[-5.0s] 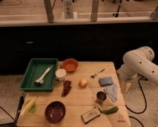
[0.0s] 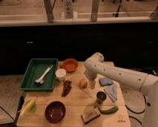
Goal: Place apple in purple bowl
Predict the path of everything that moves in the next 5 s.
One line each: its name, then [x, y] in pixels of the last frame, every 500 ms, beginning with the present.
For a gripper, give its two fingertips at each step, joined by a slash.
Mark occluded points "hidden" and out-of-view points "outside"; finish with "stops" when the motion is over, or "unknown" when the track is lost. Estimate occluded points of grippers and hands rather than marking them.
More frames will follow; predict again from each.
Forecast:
robot's right gripper: [92, 89]/[84, 76] [91, 89]/[83, 76] [89, 89]/[81, 76] [88, 89]/[80, 77] [88, 90]/[80, 78] [88, 90]/[79, 79] [87, 90]/[79, 80] [85, 87]/[82, 84] [84, 86]/[83, 85] stops

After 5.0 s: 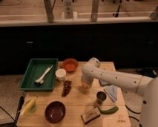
apple: [84, 83] [83, 84] [82, 85] [81, 86] [80, 86] [79, 87] [79, 88] [78, 89] [77, 89] [76, 90] [75, 91]
robot's right gripper: [85, 86]/[84, 85] [86, 86]/[85, 85] [86, 87]/[84, 86] [85, 88]/[84, 87] [84, 88]/[83, 87] [83, 89]/[82, 88] [82, 90]/[81, 89] [81, 90]/[79, 89] [79, 91]/[78, 90] [77, 92]/[76, 91] [74, 93]/[73, 92]

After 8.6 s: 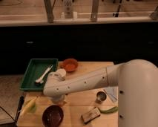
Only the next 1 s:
apple: [60, 101] [58, 100] [56, 100]
robot's right gripper: [60, 104]/[57, 105] [57, 103]/[56, 103] [55, 103]/[53, 103]

